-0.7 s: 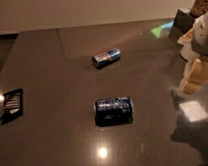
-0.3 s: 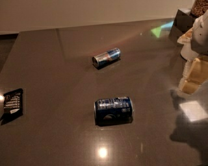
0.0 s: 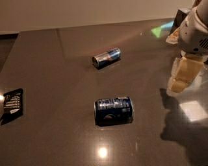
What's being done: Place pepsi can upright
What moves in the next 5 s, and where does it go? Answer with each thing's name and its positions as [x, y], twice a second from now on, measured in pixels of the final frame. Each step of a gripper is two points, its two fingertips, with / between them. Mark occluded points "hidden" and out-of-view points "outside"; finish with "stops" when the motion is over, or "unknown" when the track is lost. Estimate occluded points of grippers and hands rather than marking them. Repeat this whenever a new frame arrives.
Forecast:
blue pepsi can: [113, 109] [113, 109] [113, 109] [113, 109] [113, 109] [113, 109] [114, 110] [115, 110] [117, 102] [117, 89] [112, 83]
robot gripper: [172, 95]/[167, 41] [156, 101]/[148, 47] [141, 110]/[132, 57] [128, 118]/[119, 67] [121, 125]/[113, 75] [116, 133]/[108, 82] [112, 129]/[107, 94] [110, 122]/[108, 101] [110, 113]/[108, 92] [108, 98]/[107, 77] [103, 90]/[103, 69]

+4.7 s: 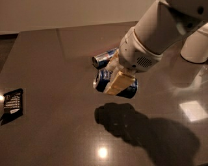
blue pepsi can: [116, 84] [111, 82] [105, 81] [100, 80] [95, 83] [92, 86] [90, 89] [90, 94] [91, 97] [91, 97] [92, 100]
robot gripper: [106, 92]/[105, 71] [101, 89]/[102, 68] [96, 86]/[99, 65] [92, 85]/[96, 64] [87, 88]/[92, 66] [85, 91]/[90, 69] [85, 94]/[89, 72] [86, 99]/[90, 77] [87, 102]/[91, 81] [87, 102]/[91, 81] [96, 124]/[97, 73]

